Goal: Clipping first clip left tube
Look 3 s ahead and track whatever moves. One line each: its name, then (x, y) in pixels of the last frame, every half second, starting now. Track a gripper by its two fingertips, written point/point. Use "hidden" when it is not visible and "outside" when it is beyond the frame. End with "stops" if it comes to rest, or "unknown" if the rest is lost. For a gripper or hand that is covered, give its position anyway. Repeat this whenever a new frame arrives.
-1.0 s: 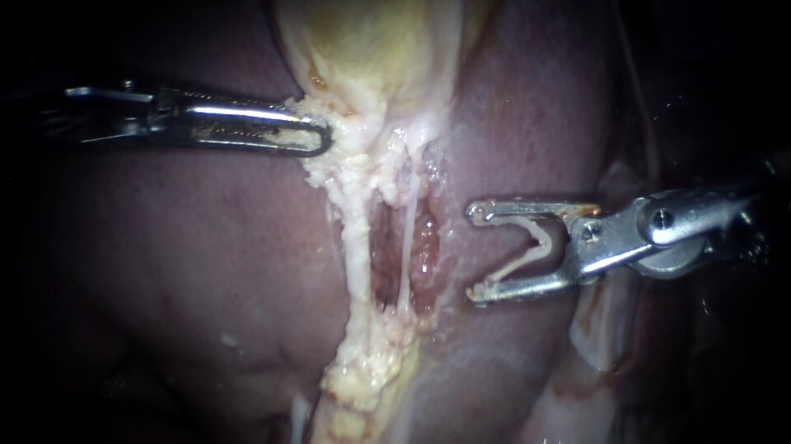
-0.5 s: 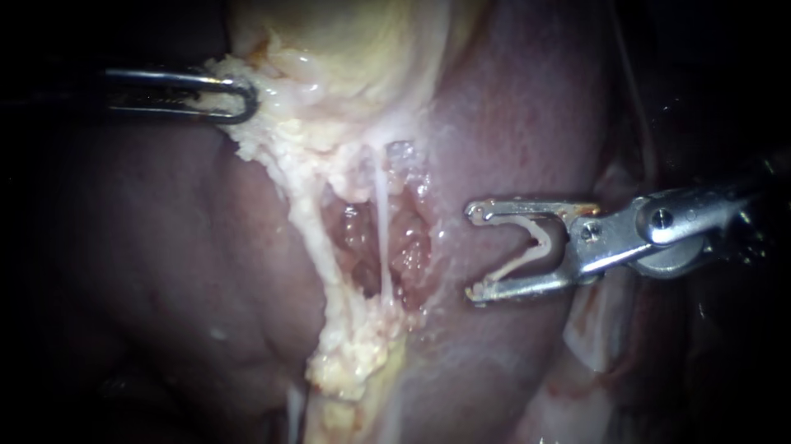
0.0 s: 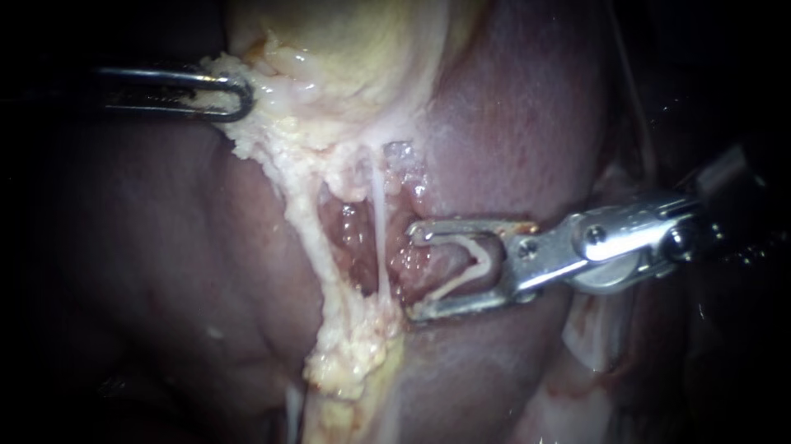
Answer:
white surgical clip: (459, 266) (387, 285) (352, 292) (326, 316) (312, 345) (304, 348) (302, 339)
thick white tissue tube: (315, 242) (314, 242) (308, 244) (301, 248) (293, 260) stops
right gripper: (409, 232)/(407, 314) (345, 255)/(339, 332) (311, 260)/(303, 337) (278, 286)/(280, 359) (261, 316)/(265, 389) (255, 334)/(255, 377) (255, 336)/(253, 356)

